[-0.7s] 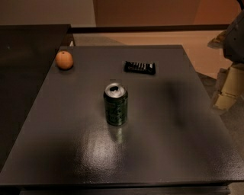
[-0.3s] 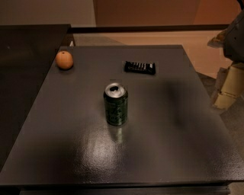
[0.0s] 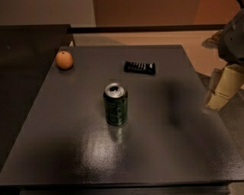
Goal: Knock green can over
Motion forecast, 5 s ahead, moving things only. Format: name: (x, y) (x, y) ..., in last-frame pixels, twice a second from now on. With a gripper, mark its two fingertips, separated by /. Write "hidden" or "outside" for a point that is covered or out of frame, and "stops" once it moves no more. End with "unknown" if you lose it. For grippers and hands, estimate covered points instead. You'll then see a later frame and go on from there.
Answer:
green can: (116, 104) (116, 104) (116, 104) (116, 104) (116, 104) (116, 104) (116, 104) (119, 102) (126, 96) (135, 93) (141, 96)
robot gripper: (207, 111)/(202, 45) (183, 112)/(183, 48) (163, 115)/(165, 53) (146, 119)/(147, 60) (129, 124)/(128, 66) (122, 129)/(120, 70) (114, 123)/(114, 78) (111, 113)/(113, 83) (118, 104)/(121, 75) (126, 100)/(128, 72) (134, 106)/(131, 78)

